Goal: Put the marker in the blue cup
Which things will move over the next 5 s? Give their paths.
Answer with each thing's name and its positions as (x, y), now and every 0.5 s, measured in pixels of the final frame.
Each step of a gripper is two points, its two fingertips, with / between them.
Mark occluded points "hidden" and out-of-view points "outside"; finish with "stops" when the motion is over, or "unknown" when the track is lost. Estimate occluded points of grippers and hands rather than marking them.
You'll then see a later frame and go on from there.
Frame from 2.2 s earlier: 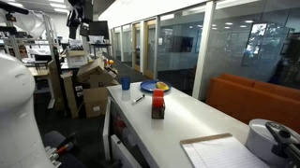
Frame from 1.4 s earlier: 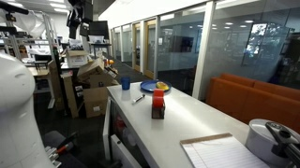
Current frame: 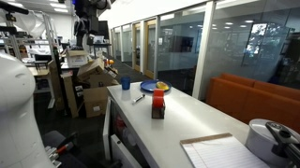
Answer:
gripper: (91, 45)/(80, 46) (105, 59)/(96, 58) (126, 62)/(117, 60) (135, 69)/(125, 67) (137, 70)/(126, 69) (137, 78)/(127, 75) (145, 87)/(134, 85) (147, 94)/(135, 91) (145, 98)/(133, 95) (143, 99)/(131, 97) (140, 101)/(133, 100)

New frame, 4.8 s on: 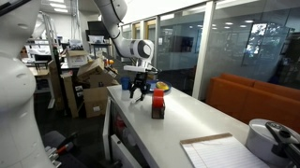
black and white marker: (139, 99) (138, 99) (137, 96) (131, 85) (127, 80) (123, 75) (121, 71) (122, 71) (123, 71) (124, 72) (126, 72)
gripper: (141, 100)/(132, 98) (138, 102)/(135, 101) (137, 100)/(134, 99) (130, 87)/(127, 86) (126, 82)/(124, 81) (121, 79)/(119, 78) (119, 74)/(117, 73) (120, 77)/(118, 76) (122, 73)/(120, 72) stops

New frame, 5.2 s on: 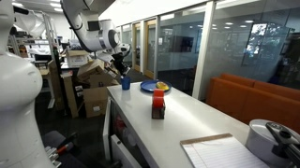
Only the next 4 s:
black and white marker: (126, 73) (126, 72) (127, 75) (128, 78) (127, 79) (126, 77) (122, 80) stops
gripper: (124, 76)/(122, 75) (125, 75)/(124, 74) (126, 77)/(125, 77) (127, 79)/(126, 79) (127, 80)/(123, 78) (126, 76)/(121, 74) (126, 69)/(124, 68) (138, 69)/(138, 69) (139, 78)/(133, 77)

